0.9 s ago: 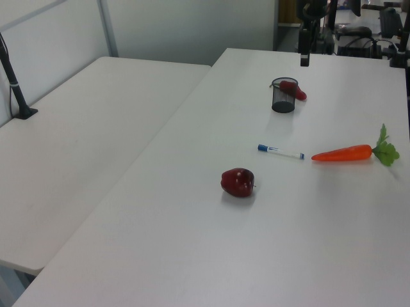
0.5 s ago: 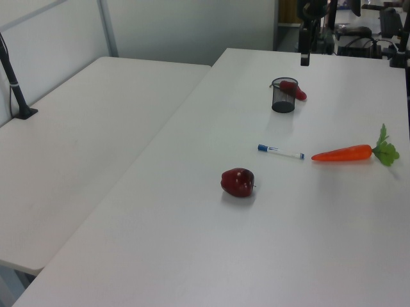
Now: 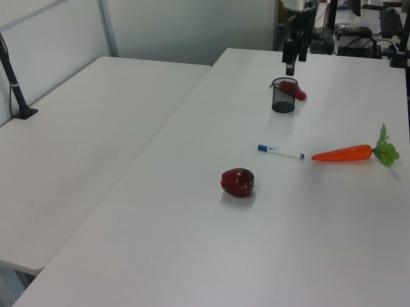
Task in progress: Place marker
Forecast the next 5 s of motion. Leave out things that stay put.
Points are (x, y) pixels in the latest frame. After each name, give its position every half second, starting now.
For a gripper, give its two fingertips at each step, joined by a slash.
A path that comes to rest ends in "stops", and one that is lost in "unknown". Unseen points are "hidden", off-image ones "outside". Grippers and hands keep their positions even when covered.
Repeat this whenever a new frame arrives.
white marker with blue cap: (281, 152) (281, 152) (281, 152) (281, 152) (281, 152) (280, 152) (279, 143) (279, 124) (280, 105) (285, 85) (277, 66)
gripper: (300, 63)/(289, 75) (285, 98)/(274, 112) (280, 121)/(268, 135) (273, 139)/(264, 150) (269, 147)/(266, 151) (269, 149)/(267, 152) (268, 146)/(266, 149) (267, 120)/(264, 123) (268, 101)/(266, 104) (276, 80)/(274, 83) (268, 58)/(266, 60)

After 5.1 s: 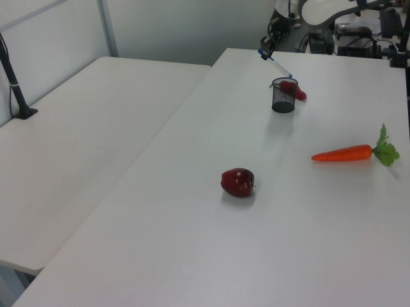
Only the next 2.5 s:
white marker with blue cap: (275, 63) (272, 65) (274, 72) (281, 90) stops
gripper: (267, 56)/(264, 58) (266, 56)/(263, 58) (267, 64)/(265, 66) (271, 64)/(266, 67) (275, 58)/(260, 66) (270, 62)/(257, 74)

